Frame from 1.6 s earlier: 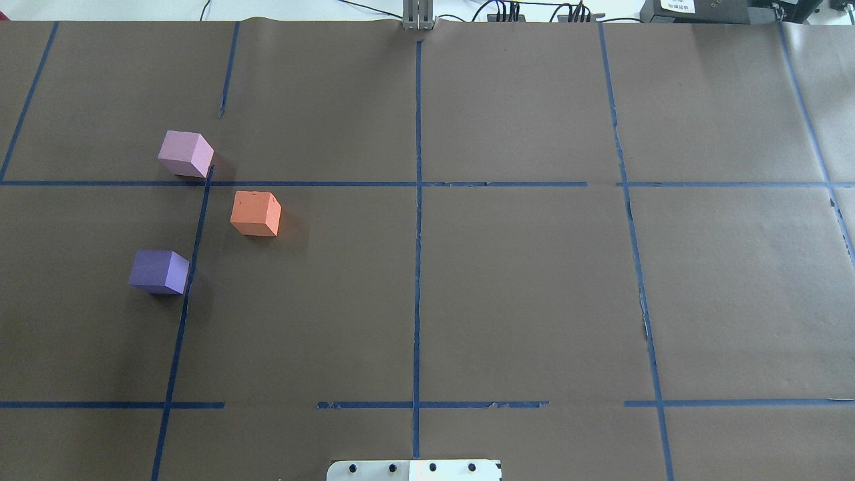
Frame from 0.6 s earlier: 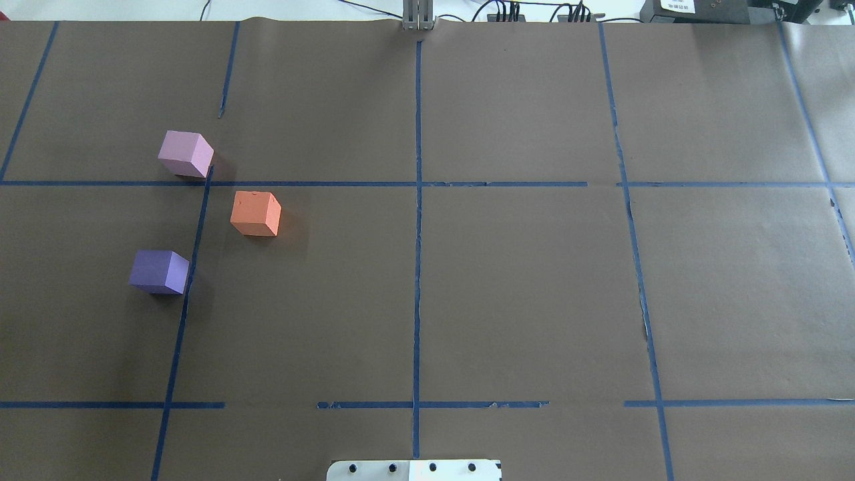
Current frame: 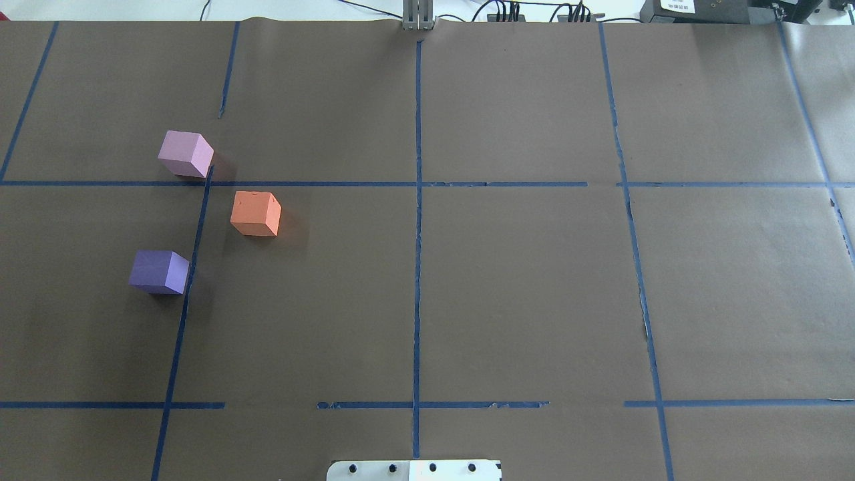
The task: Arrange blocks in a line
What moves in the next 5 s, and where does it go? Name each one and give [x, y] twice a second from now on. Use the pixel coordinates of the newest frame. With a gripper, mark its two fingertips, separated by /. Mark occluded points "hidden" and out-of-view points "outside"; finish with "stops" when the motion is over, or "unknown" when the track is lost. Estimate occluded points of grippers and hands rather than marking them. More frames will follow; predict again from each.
robot's left gripper: outside outside [90, 153]/[139, 160] [183, 193]/[233, 197] [212, 202]/[260, 204] [217, 207]/[264, 206] [226, 214]/[273, 212] [228, 215]/[275, 214] [228, 212]/[275, 211] [232, 212]/[276, 211] [238, 214]/[277, 214]

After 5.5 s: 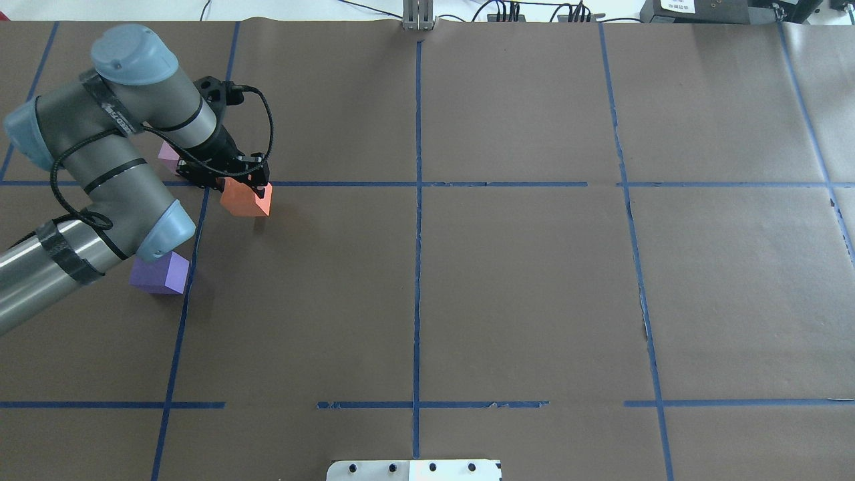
orange block: [246, 195] [188, 177] [164, 187] [159, 194] [159, 197] [162, 201] [165, 205] stops
robot's left gripper: [232, 195]/[260, 195] [174, 175]/[203, 176] [147, 188]/[175, 191] [144, 195]/[173, 198] [144, 197]/[173, 199] [147, 201]/[175, 203] [152, 206]/[179, 207] [154, 208]/[180, 209] [151, 210]/[184, 211] [141, 206]/[186, 207] [122, 183]/[169, 183]

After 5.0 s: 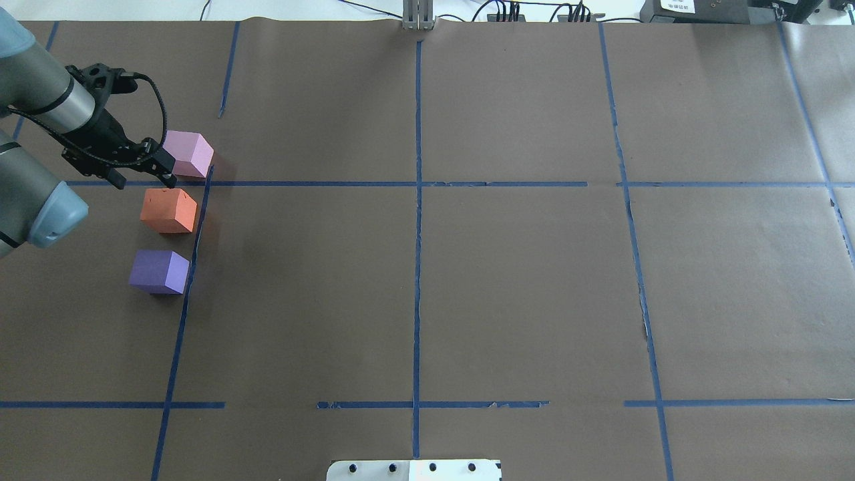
robot's left gripper: [125, 186]/[172, 186] [69, 163]/[119, 160] outside/[34, 162] outside outside outside outside outside stops

